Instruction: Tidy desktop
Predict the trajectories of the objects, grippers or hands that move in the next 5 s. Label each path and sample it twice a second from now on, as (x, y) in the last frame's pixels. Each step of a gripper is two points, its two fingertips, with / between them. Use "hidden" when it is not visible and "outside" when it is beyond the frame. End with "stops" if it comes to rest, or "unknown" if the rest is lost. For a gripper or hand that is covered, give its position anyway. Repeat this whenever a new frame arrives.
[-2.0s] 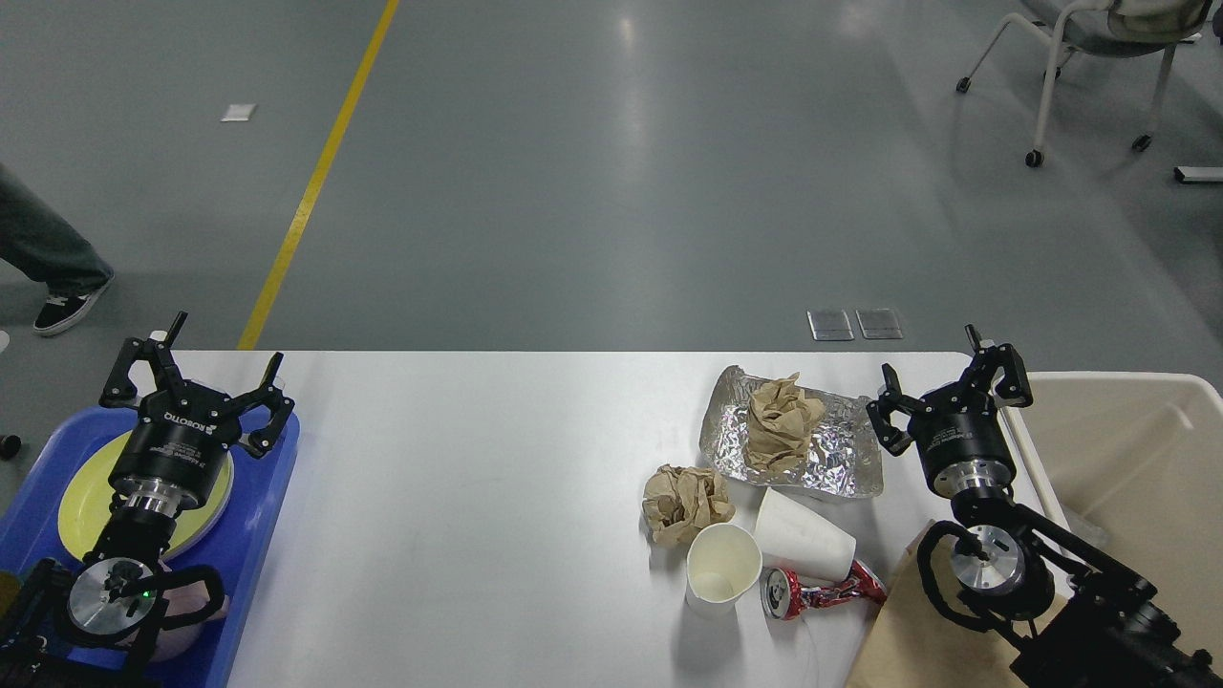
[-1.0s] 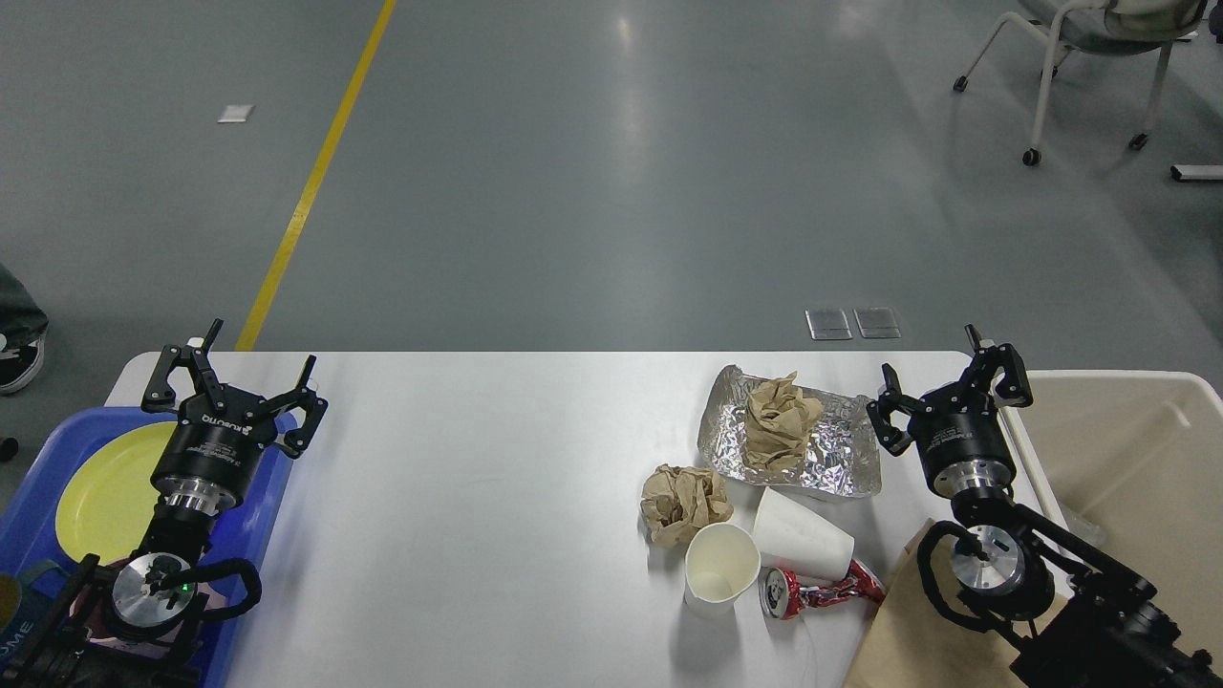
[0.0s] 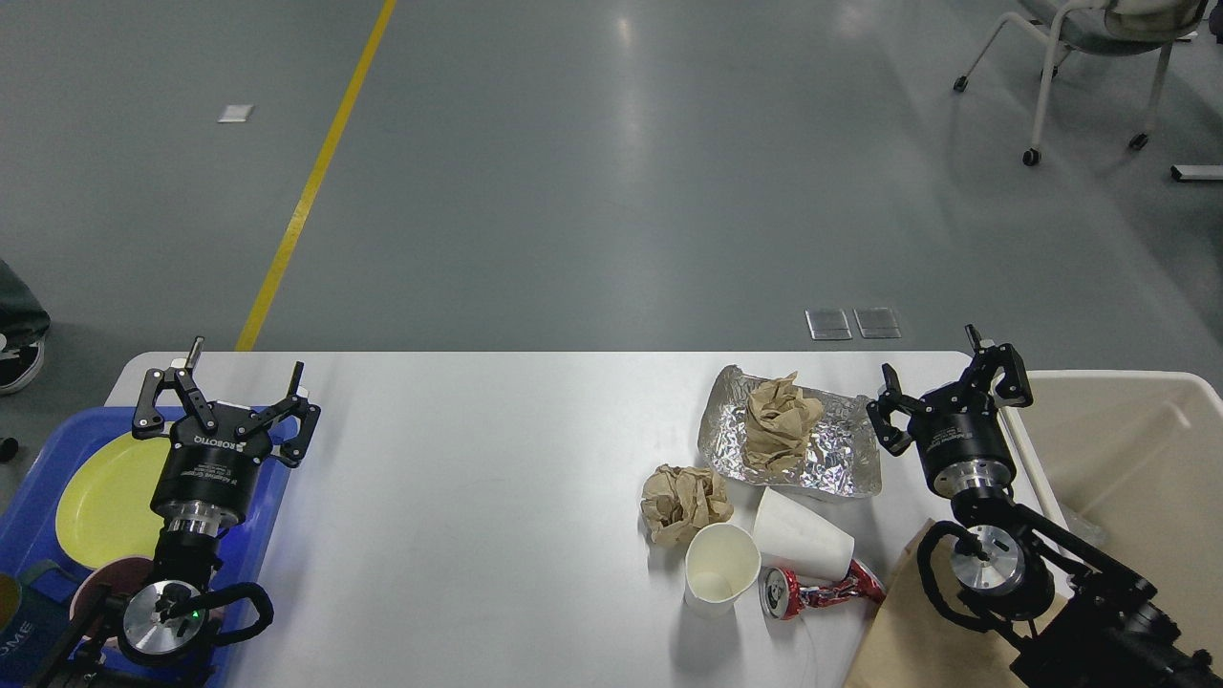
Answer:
robot's right gripper: (965, 324)/(890, 360) (965, 324)/(890, 360) (965, 324)/(890, 360) (1014, 299)/(931, 329) (1053, 303)/(967, 333) (990, 317)/(912, 352) (965, 282)/(886, 327) (909, 231)/(881, 311) (837, 231)/(885, 296) (882, 365)/(1000, 378) (907, 424)/(1035, 436)

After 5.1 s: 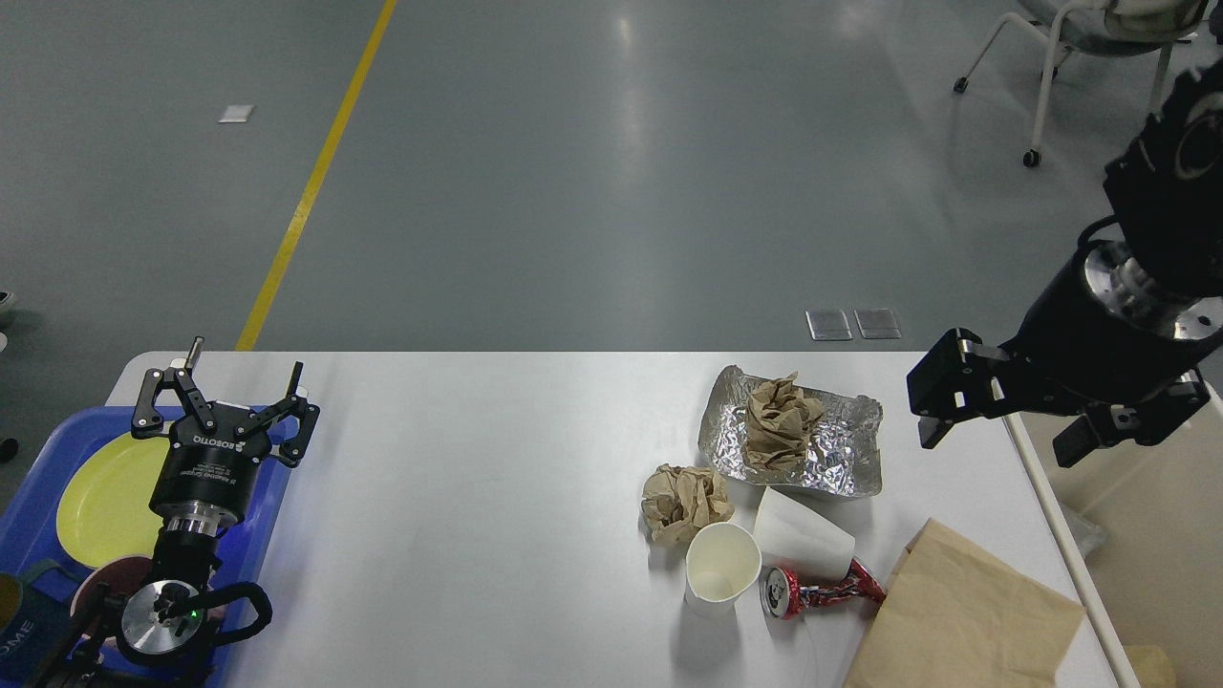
brown paper bag: (961, 621) (959, 621) (958, 621) (959, 626) (959, 635) (969, 646) (1000, 600) (1040, 517) (1121, 450) (1196, 447) (1207, 507)
robot's right gripper: (927, 440)/(1052, 455) (1005, 595)/(1109, 631) (1022, 641)/outside (1010, 655)/outside outside outside (1035, 653)/(1035, 653) (1099, 502)/(1099, 502) (1134, 430)/(1134, 430) outside outside

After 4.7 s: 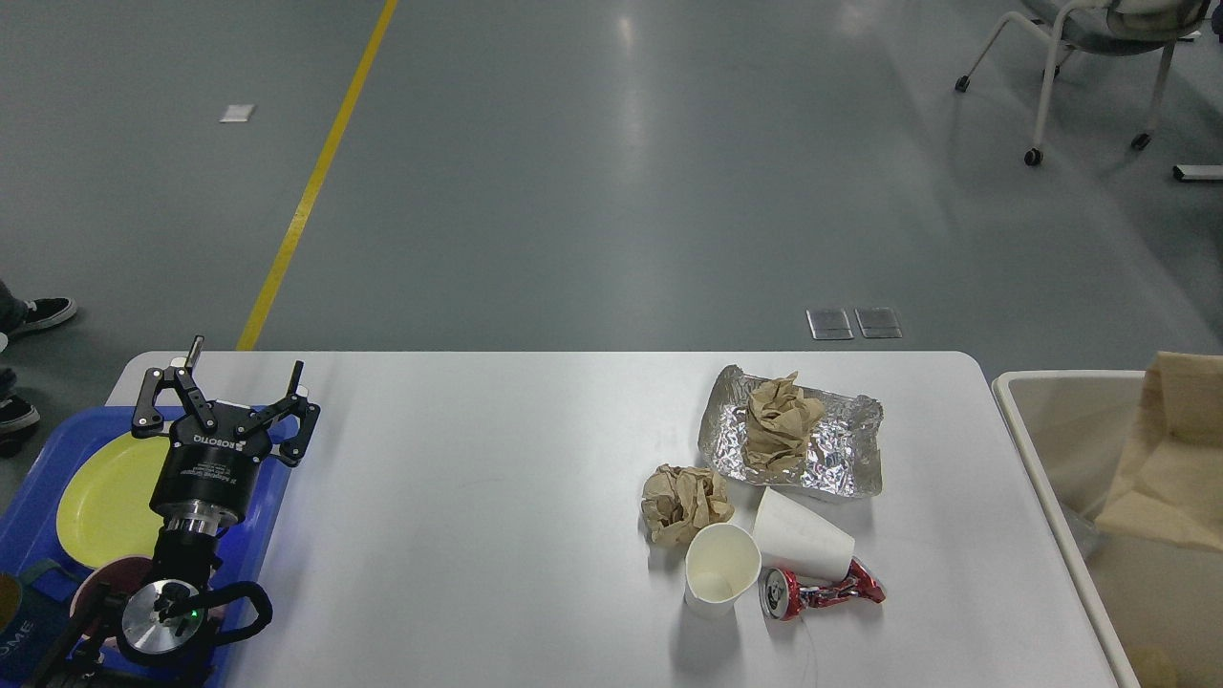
brown paper bag: (1215, 459) (1200, 548) (1185, 567) (1174, 574) (1138, 566) (1107, 555) stops
robot's right gripper: outside outside (1196, 549)/(1196, 549) (1177, 568)/(1188, 573) (1144, 533)/outside (1156, 469)/outside (1010, 378)/(1102, 398) (915, 349)/(1034, 347) (900, 402)/(1026, 390) (885, 391)/(1001, 386) (809, 463)/(908, 466)

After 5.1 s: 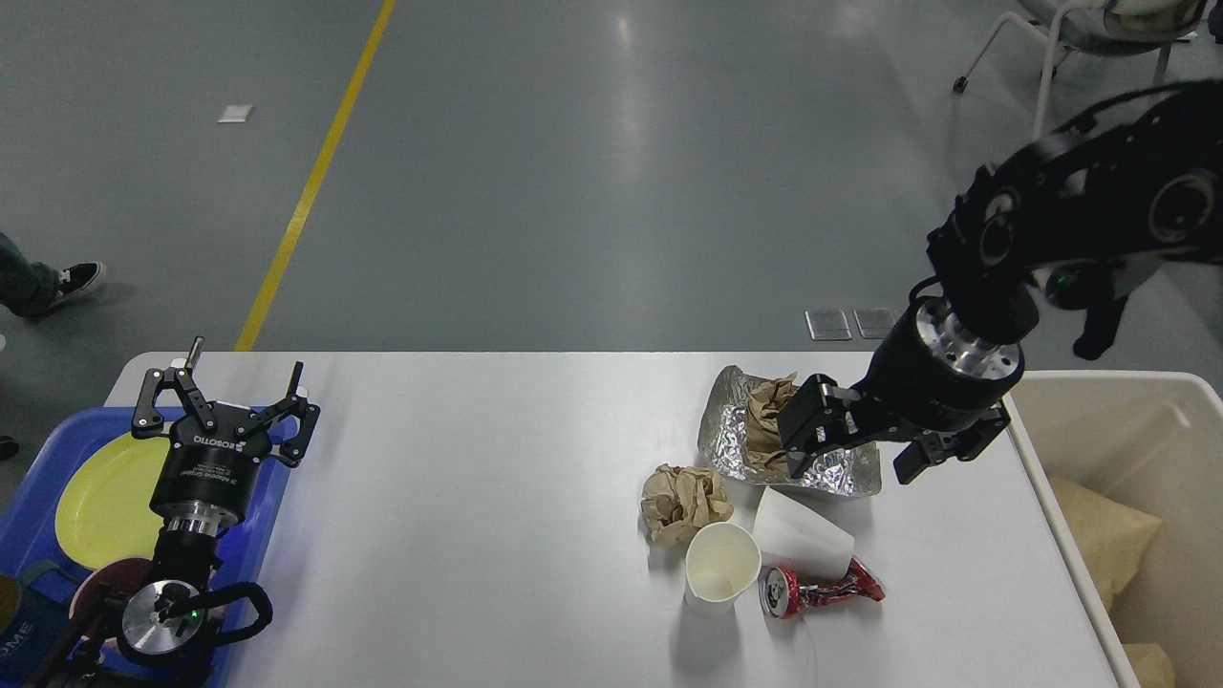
white paper cup: (722, 570) (722, 570) (722, 570) (722, 570) (732, 564) (785, 501) (855, 424) (1013, 362) (1197, 464) (1177, 558) (1155, 591)
robot's right gripper: (795, 480)/(892, 483) (751, 512)/(834, 522) (728, 567)/(787, 574) (755, 579)/(755, 579) (750, 582)/(750, 582) (815, 518)/(815, 518) (879, 421)/(879, 421) (1067, 374)/(1067, 374) outside outside (1180, 575)/(1208, 596)

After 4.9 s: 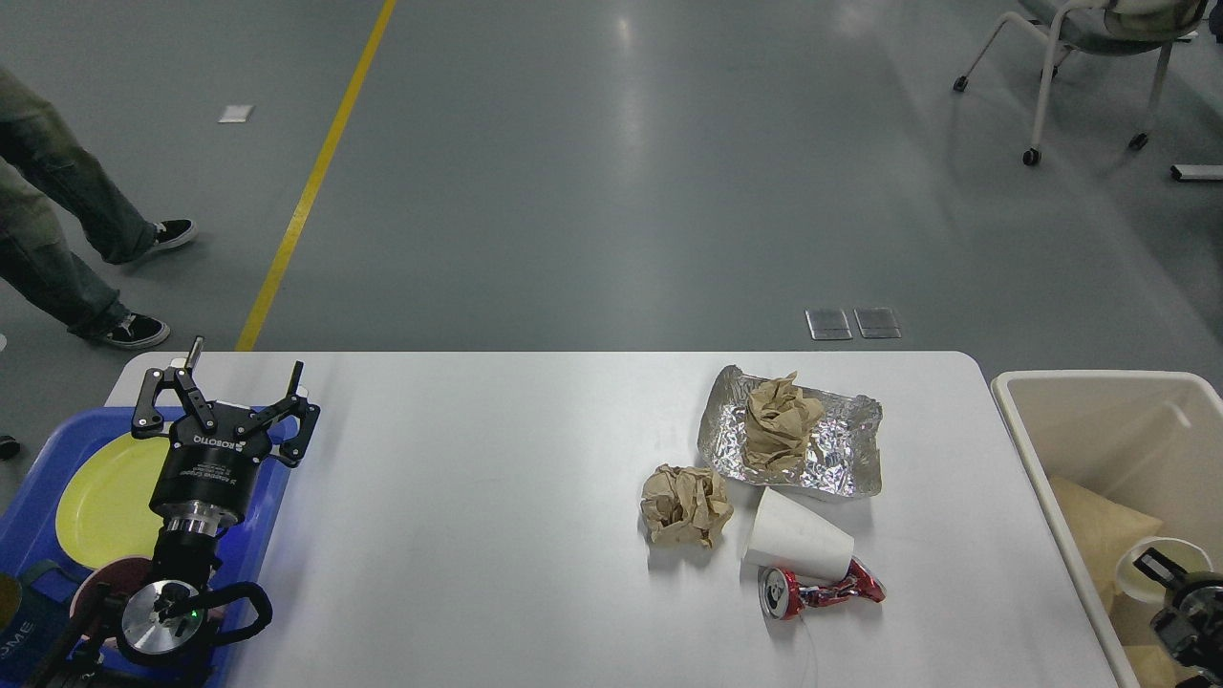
robot's right gripper: (1194, 584)/(1194, 584) (1179, 542)/outside (1171, 527)/outside (1122, 445)/(1213, 485) (970, 328)/(1077, 346) (877, 364)/(996, 368) (845, 398)/(956, 401) (804, 509)/(891, 515) (782, 581)/(851, 620) (798, 567)/(847, 611) (804, 576)/(853, 621)

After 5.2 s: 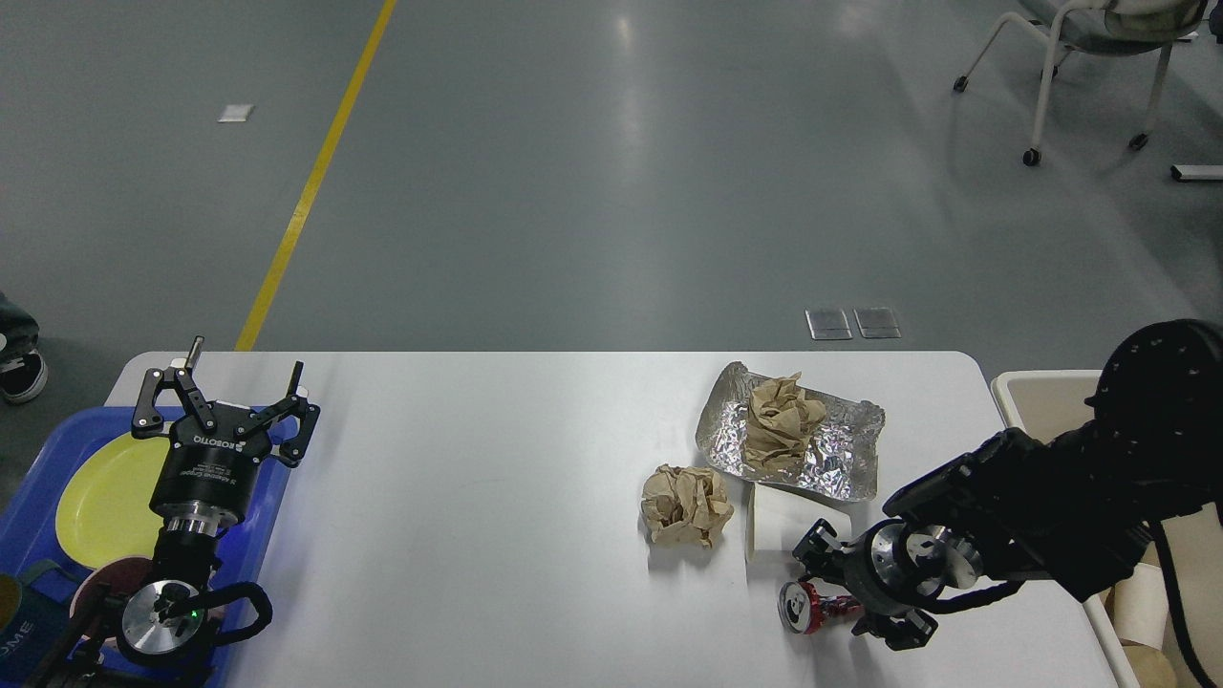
crushed red can: (833, 604) (833, 617) (845, 623) (869, 595) (921, 520) (1067, 467) (1192, 499) (1212, 527) (1196, 580) (1140, 607) (1120, 617)
robot's right gripper: (807, 578)/(855, 623) (829, 608)/(829, 608) (841, 615)/(841, 615) (863, 586)/(863, 586) (902, 484)/(902, 484) (1020, 447)/(1020, 447) (1210, 468)/(1210, 468) (1217, 548)/(1217, 548) (1186, 599)/(1196, 605) (1152, 572)/outside (1157, 562)/outside

